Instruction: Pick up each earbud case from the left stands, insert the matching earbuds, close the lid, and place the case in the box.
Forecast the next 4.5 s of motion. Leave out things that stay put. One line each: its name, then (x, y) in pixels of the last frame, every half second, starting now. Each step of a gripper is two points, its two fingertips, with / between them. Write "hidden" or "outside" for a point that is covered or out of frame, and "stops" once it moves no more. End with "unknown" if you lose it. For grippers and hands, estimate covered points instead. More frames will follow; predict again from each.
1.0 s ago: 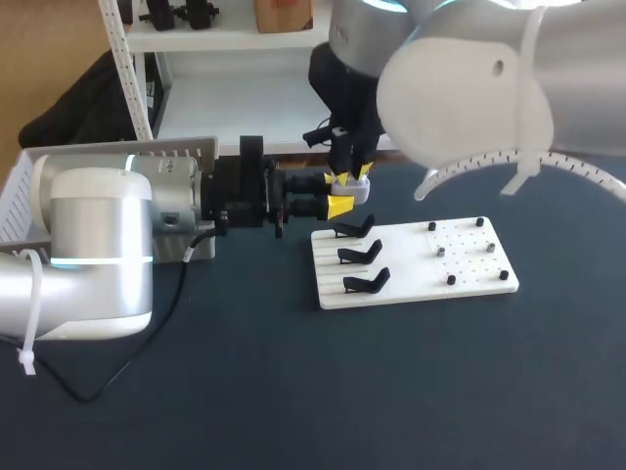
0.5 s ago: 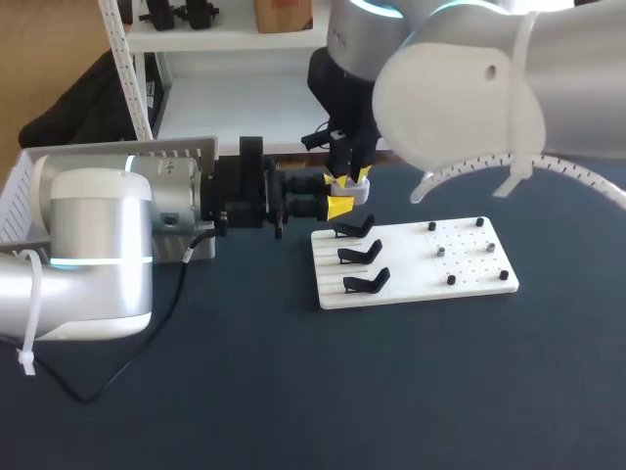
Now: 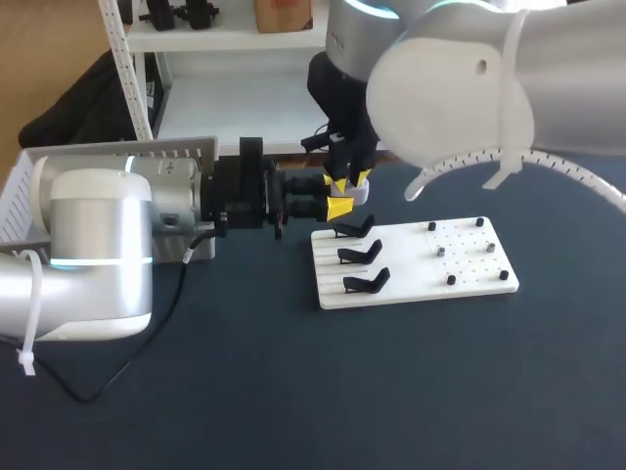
lavender earbud case: (350, 185) (350, 185) (350, 185) (350, 185) (350, 186) (347, 183) (316, 162) (224, 159) (131, 156) (152, 195)
robot's left gripper: (349, 190)/(351, 201) (350, 189)/(352, 200) (349, 189)/(351, 200) (349, 189)/(351, 200) (349, 189)/(351, 200) (349, 189)/(351, 200) (313, 147)/(316, 159) (174, 114)/(178, 126) (131, 156)/(135, 166) (149, 191)/(153, 199)
robot's right gripper: (344, 187)/(354, 183) (334, 187)/(356, 178) (333, 179)/(355, 170) (348, 142)/(371, 136) (353, 162)/(374, 156) (355, 159)/(378, 155) (404, 173)/(433, 169) (423, 202)/(454, 198) (412, 213)/(445, 208) (407, 217)/(445, 212)

